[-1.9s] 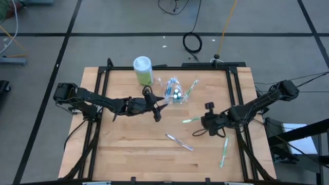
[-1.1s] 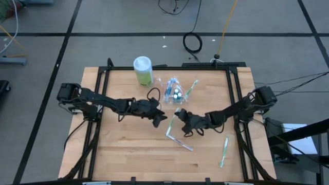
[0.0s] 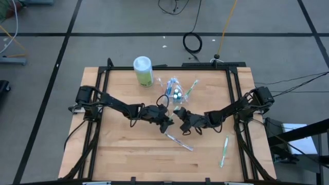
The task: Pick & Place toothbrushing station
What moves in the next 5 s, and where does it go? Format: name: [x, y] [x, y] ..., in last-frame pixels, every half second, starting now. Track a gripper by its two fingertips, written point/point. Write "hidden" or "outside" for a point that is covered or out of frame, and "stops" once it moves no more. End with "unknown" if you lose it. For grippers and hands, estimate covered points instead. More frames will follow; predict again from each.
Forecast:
green and white toothbrush: [170, 120] [170, 119] [170, 118] [170, 117] [172, 117] [175, 117] [177, 117] [177, 114] [177, 113] [177, 113] [179, 110]
robot's left gripper: [173, 121]/[174, 123] [172, 119]/[172, 120] [172, 118]/[172, 119] [172, 119]/[172, 119] [174, 120]/[174, 120] [179, 119]/[179, 119] [183, 118]/[183, 119] [181, 115]/[181, 116] stops
robot's right gripper: [174, 112]/[174, 111] [174, 112]/[173, 111] [174, 116]/[173, 114] [177, 118]/[178, 116] [190, 107]/[191, 104] [185, 113]/[185, 108] [181, 116]/[181, 110] [181, 117]/[181, 111] [179, 112]/[180, 107] [177, 111]/[177, 108] [177, 111]/[177, 110]

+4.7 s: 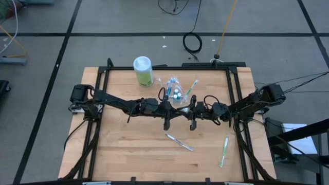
green and white toothbrush: [177, 113] [180, 108] [182, 102] [184, 97] stops
robot's left gripper: [181, 112]/[182, 114] [180, 112]/[181, 115] [176, 109]/[177, 116] [175, 109]/[177, 116] [175, 109]/[177, 115] [175, 109]/[177, 115] [175, 109]/[177, 116] [176, 115]/[176, 122] [175, 126]/[175, 133] [176, 135]/[175, 143] [184, 142]/[182, 150]
robot's right gripper: [177, 110]/[177, 109] [176, 112]/[176, 111] [177, 111]/[177, 111] [182, 94]/[183, 93] [188, 86]/[188, 85] [189, 91]/[190, 90] [187, 92]/[189, 89] [190, 99]/[192, 95] [194, 110]/[195, 107] stops

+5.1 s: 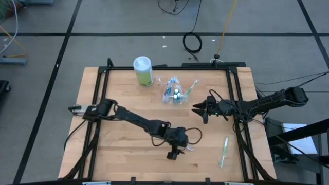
purple and white toothbrush: [179, 142] [179, 142] [179, 143] [177, 131] [173, 110] [170, 95] [168, 90] [166, 90] stops
robot's left gripper: [185, 145]/[183, 153] [186, 141]/[184, 148] [186, 144]/[183, 150] [184, 143]/[183, 143] [183, 107]/[183, 107] [174, 93]/[174, 93] [172, 88]/[172, 88] [168, 88]/[168, 88] [165, 89]/[165, 90] [162, 89]/[165, 92] [159, 85]/[163, 89]
robot's right gripper: [192, 109]/[193, 106] [192, 109]/[193, 106] [192, 109]/[193, 106] [192, 109]/[193, 106] [192, 110]/[193, 106] [192, 110]/[193, 106] [192, 109]/[193, 106] [192, 109]/[193, 106] [192, 109]/[193, 106] [191, 109]/[192, 105] [204, 137]/[200, 132]

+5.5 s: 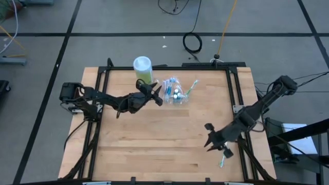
green and white toothbrush: [224, 152] [224, 152] [224, 152] [223, 152] [207, 144] [190, 112] [187, 96] [185, 95] stops
robot's left gripper: [158, 83]/[162, 86] [157, 84]/[161, 86] [157, 84]/[161, 86] [157, 84]/[161, 86] [157, 84]/[161, 86] [158, 85]/[162, 88] [161, 87]/[164, 91] [160, 88]/[164, 91] [160, 89]/[163, 92] [160, 90]/[164, 94] [162, 92]/[165, 96]
robot's right gripper: [207, 151]/[205, 148] [225, 154]/[223, 151] [224, 160]/[220, 157] [221, 160]/[220, 159] [203, 155]/[203, 155] [184, 113]/[184, 113] [187, 92]/[187, 92] [185, 88]/[185, 88] [185, 90]/[185, 89] [185, 91]/[187, 89] [186, 90]/[189, 86]

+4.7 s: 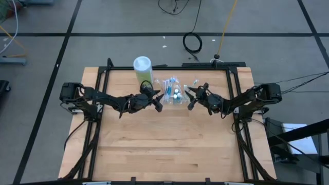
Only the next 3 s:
robot's left gripper: [160, 91]/[164, 94] [158, 91]/[161, 95] [135, 87]/[137, 91] [129, 99]/[130, 100] [129, 106]/[129, 107] [129, 111]/[128, 112] [129, 111]/[129, 111]
robot's right gripper: [185, 91]/[187, 88] [188, 91]/[192, 86] [199, 102]/[199, 99] [205, 108]/[205, 108] [208, 112]/[207, 112] stops

